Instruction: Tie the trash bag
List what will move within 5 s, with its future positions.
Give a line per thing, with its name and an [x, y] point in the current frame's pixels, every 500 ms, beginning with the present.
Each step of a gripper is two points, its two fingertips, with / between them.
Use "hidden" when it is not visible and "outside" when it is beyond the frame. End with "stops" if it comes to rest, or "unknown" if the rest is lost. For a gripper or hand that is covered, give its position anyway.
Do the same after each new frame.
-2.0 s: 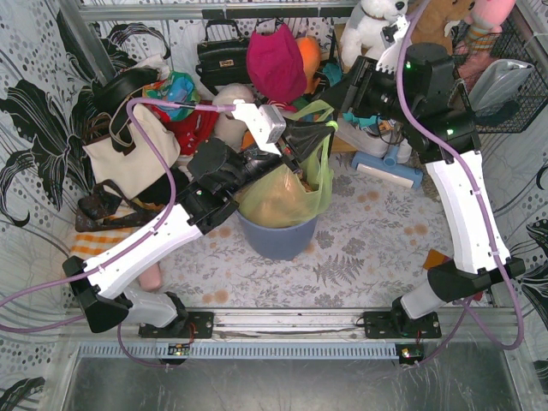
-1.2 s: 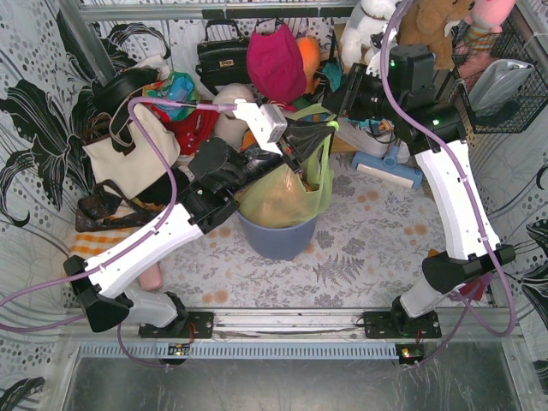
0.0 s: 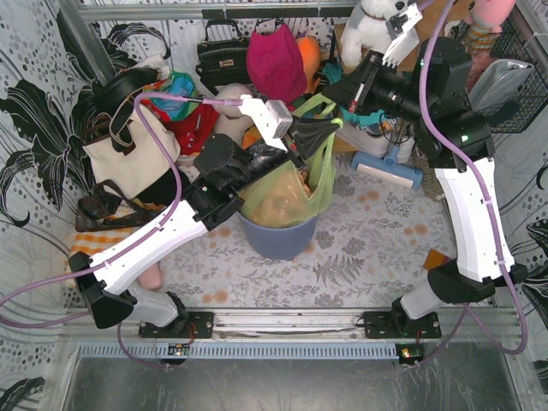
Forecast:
green trash bag: [289, 176] [288, 180] [287, 181] [286, 182] [284, 182] [282, 183] [281, 183] [280, 185] stops
robot's left gripper: [336, 120]/[336, 120] [327, 117]/[327, 117] [327, 115]/[327, 115] [327, 115]/[327, 115] [327, 116]/[327, 116] [327, 116]/[327, 116] [325, 117]/[325, 117] [318, 120]/[318, 120] [316, 130]/[316, 130] [316, 135]/[317, 135] [266, 114]/[293, 136]
robot's right gripper: [326, 90]/[326, 90] [346, 124]/[346, 124] [343, 134]/[343, 134] [334, 145]/[334, 145] [311, 165]/[311, 165] [279, 182]/[279, 182] [281, 179]/[281, 179] [301, 165]/[301, 165] [296, 157]/[296, 157] [276, 151]/[276, 151] [265, 155]/[265, 155]

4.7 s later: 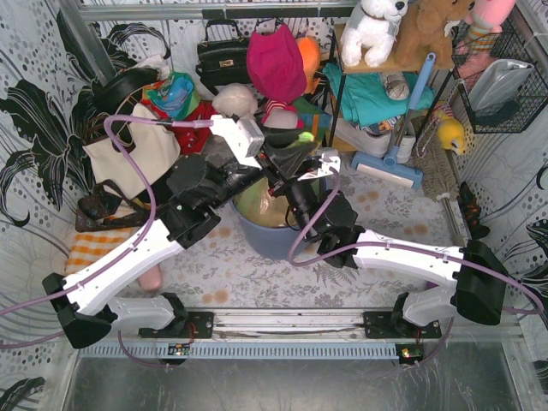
robot's left gripper: [306, 128]/[316, 142] [233, 117]/[264, 134] [233, 121]/[254, 136] [266, 146]/[273, 156] [262, 156]/[262, 156] [255, 152]/[266, 164] [262, 137]/[273, 156] [275, 151]/[275, 151] [253, 154]/[253, 154] [254, 182]/[254, 182] [262, 194]/[262, 194]
robot's right gripper: [268, 152]/[268, 152] [269, 158]/[269, 158] [283, 157]/[283, 157] [286, 159]/[286, 159] [286, 159]/[286, 159] [284, 156]/[284, 156] [285, 156]/[285, 156] [284, 153]/[284, 153] [275, 156]/[275, 156] [261, 146]/[261, 146] [253, 148]/[253, 148]

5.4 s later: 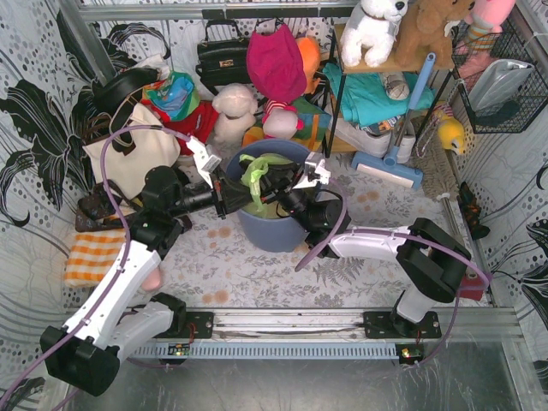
robot's left gripper: [261, 195]/[261, 196] [240, 179]/[247, 186] [223, 154]/[236, 162] [231, 156]/[244, 161] [243, 159]/[249, 162] [245, 158]/[245, 158] [246, 151]/[246, 151] [247, 137]/[247, 137] [253, 130]/[253, 130] [255, 130]/[255, 130] [240, 122]/[252, 132]
robot's right gripper: [242, 160]/[242, 160] [239, 166]/[239, 166] [239, 167]/[239, 167] [239, 167]/[239, 167] [239, 168]/[239, 168] [239, 168]/[239, 167] [250, 172]/[255, 165] [264, 177]/[274, 164] [258, 169]/[274, 148] [257, 153]/[262, 148] [260, 149]/[260, 149]

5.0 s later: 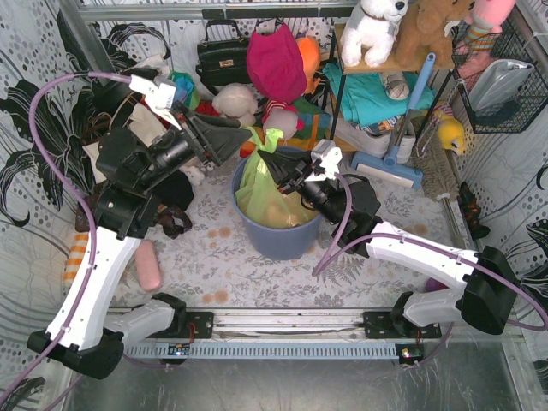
robot's left gripper: [239, 122]/[251, 132] [237, 130]/[249, 134] [238, 125]/[249, 123] [252, 132]/[271, 130] [237, 138]/[251, 136] [247, 129]/[255, 129] [255, 130]/[260, 130] [261, 124]/[262, 124] [260, 120]/[265, 121] stops

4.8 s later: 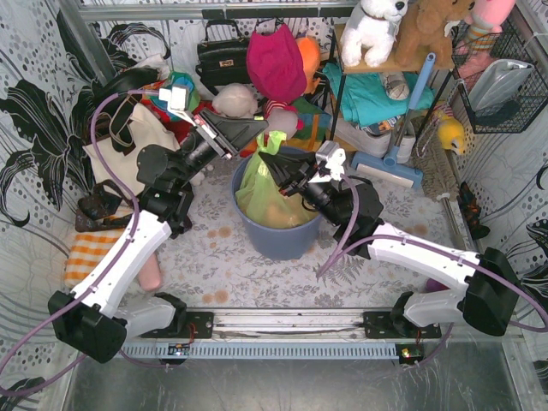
robot's left gripper: [265, 120]/[265, 120] [263, 120]/[263, 120] [263, 120]/[263, 120] [262, 120]/[262, 120] [259, 116]/[259, 116] [258, 115]/[258, 115] [263, 99]/[263, 99] [268, 117]/[268, 117] [267, 124]/[267, 124] [266, 126]/[266, 126] [264, 129]/[264, 129]
robot's right gripper: [261, 151]/[261, 151] [270, 155]/[276, 148] [251, 162]/[257, 151] [241, 150]/[245, 144] [236, 148]/[236, 148] [254, 173]/[254, 173] [261, 249]/[261, 249] [269, 229]/[271, 211] [264, 188]/[270, 176] [258, 183]/[262, 174] [246, 172]/[248, 168]

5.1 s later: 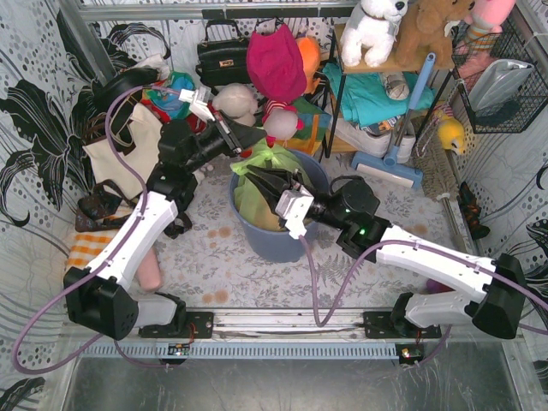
green trash bag: [271, 186] [271, 187] [270, 187] [272, 190] [271, 187] [271, 188] [267, 187] [265, 190] [264, 193] stops
blue plastic bin: [278, 205] [278, 205] [278, 205] [278, 204] [275, 203] [273, 201] [269, 199] [265, 200] stops
robot's left gripper: [264, 129]/[264, 129] [262, 131]/[262, 131] [262, 132]/[262, 132] [275, 116]/[275, 116] [282, 78]/[282, 78] [272, 123]/[272, 123] [269, 97]/[269, 97] [268, 118]/[268, 118] [265, 109]/[265, 109] [267, 120]/[267, 120] [257, 92]/[257, 92]
robot's right gripper: [245, 172]/[246, 169] [231, 173]/[233, 165] [218, 180]/[218, 180] [239, 211]/[239, 211] [253, 207]/[253, 207] [255, 247]/[255, 247] [255, 247]/[255, 247] [254, 260]/[254, 260] [251, 264]/[251, 264] [253, 268]/[253, 268] [234, 234]/[234, 234]

